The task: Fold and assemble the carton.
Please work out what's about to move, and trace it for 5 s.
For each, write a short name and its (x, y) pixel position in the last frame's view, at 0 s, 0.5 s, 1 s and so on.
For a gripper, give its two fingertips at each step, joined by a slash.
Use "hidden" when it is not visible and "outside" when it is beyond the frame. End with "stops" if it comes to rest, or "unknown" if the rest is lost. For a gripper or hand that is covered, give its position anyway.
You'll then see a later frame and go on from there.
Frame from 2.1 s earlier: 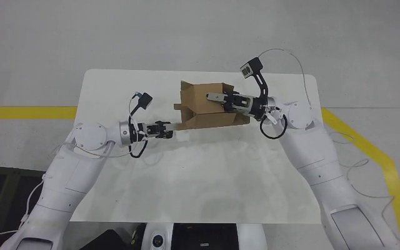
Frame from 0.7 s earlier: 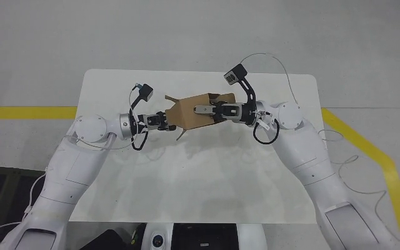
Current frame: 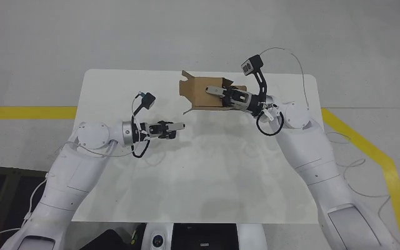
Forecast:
brown cardboard carton: (207, 94) (201, 102) (198, 108) (198, 113) (194, 125) (197, 117) (196, 116) (197, 117) (198, 117) stops
robot's left gripper: (175, 130)/(183, 125) (175, 125)/(183, 119) (177, 125)/(184, 119) (167, 119)/(174, 110) (160, 115)/(167, 103) (166, 119)/(173, 109) (170, 121)/(177, 112) (167, 119)/(173, 109) (164, 116)/(169, 106) (161, 119)/(173, 113) (159, 121)/(172, 115)
robot's right gripper: (206, 89)/(206, 89) (198, 99)/(198, 99) (193, 105)/(193, 105) (196, 111)/(196, 111) (191, 123)/(191, 123) (193, 112)/(193, 112) (191, 112)/(191, 112) (195, 114)/(195, 114) (195, 116)/(195, 116) (196, 114)/(196, 114) (195, 112)/(195, 113)

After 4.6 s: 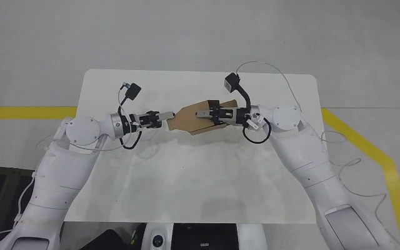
brown cardboard carton: (200, 117) (200, 116) (200, 114) (199, 115) (197, 116) (194, 116) (192, 117) (201, 119) (201, 116) stops
robot's left gripper: (160, 119)/(173, 114) (158, 121)/(171, 115) (161, 123)/(173, 117) (159, 119)/(169, 110) (163, 120)/(172, 110) (164, 121)/(173, 112) (167, 120)/(176, 111) (157, 115)/(164, 105) (160, 123)/(171, 115) stops
robot's right gripper: (196, 114)/(196, 114) (195, 112)/(195, 112) (192, 111)/(192, 111) (191, 112)/(191, 112) (189, 113)/(189, 113) (189, 113)/(189, 113) (187, 115)/(187, 115) (197, 115)/(197, 115) (196, 113)/(196, 113) (193, 111)/(193, 111) (190, 111)/(190, 111)

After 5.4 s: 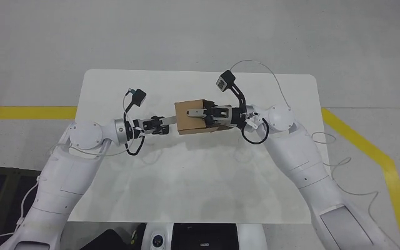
brown cardboard carton: (197, 117) (197, 117) (196, 117) (197, 116) (198, 118) (200, 126) (194, 136) (197, 137) stops
robot's left gripper: (167, 126)/(177, 119) (172, 126)/(180, 119) (173, 126)/(177, 117) (180, 125)/(182, 117) (179, 124)/(182, 115) (166, 116)/(172, 116) (155, 110)/(167, 129) (157, 116)/(168, 151) (167, 120)/(177, 159) (173, 123)/(183, 160) (178, 121)/(189, 156)
robot's right gripper: (187, 113)/(187, 113) (187, 113)/(187, 113) (188, 112)/(188, 112) (190, 110)/(189, 111) (191, 110)/(191, 110) (189, 124)/(190, 124) (184, 132)/(185, 132) (190, 125)/(195, 136) (203, 122)/(206, 132) (215, 128)/(218, 133) (213, 148)/(213, 148)

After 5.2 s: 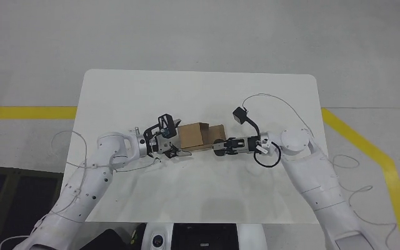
robot's right gripper: (212, 148)/(212, 148) (210, 142)/(210, 143) (200, 142)/(200, 142) (202, 140)/(202, 140) (214, 130)/(214, 130) (211, 135)/(211, 135) (211, 131)/(212, 131) (206, 139)/(206, 139) (198, 142)/(198, 142) (192, 145)/(192, 145) (191, 145)/(191, 145)

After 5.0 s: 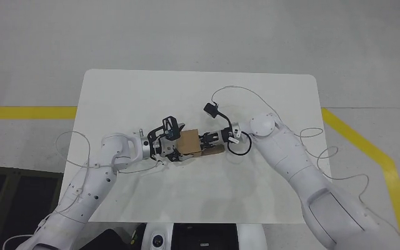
robot's right gripper: (191, 145)/(191, 145) (207, 133)/(207, 133) (223, 135)/(225, 136) (224, 142)/(228, 144) (227, 139)/(231, 141) (220, 145)/(224, 146) (214, 141)/(218, 143) (207, 140)/(210, 143) (204, 141)/(206, 144) (203, 146)/(205, 148) (202, 148)/(204, 150)

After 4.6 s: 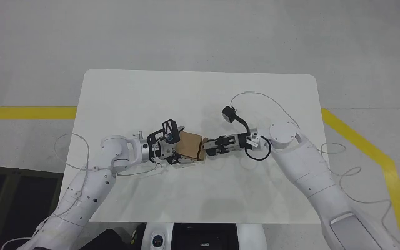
robot's left gripper: (182, 127)/(192, 162) (182, 127)/(192, 163) (182, 128)/(192, 163) (183, 128)/(192, 164) (182, 129)/(192, 164) (183, 129)/(193, 164) (183, 129)/(192, 164) (183, 129)/(192, 165) (183, 130)/(192, 166) (179, 128)/(189, 164) (158, 109)/(174, 140)
robot's right gripper: (203, 146)/(205, 149) (202, 148)/(204, 150) (200, 149)/(202, 151) (197, 147)/(200, 149) (203, 144)/(206, 146) (202, 153)/(202, 153) (199, 153)/(199, 153) (198, 159)/(198, 159) (194, 158)/(194, 158) (201, 155)/(201, 155) (213, 126)/(213, 126)

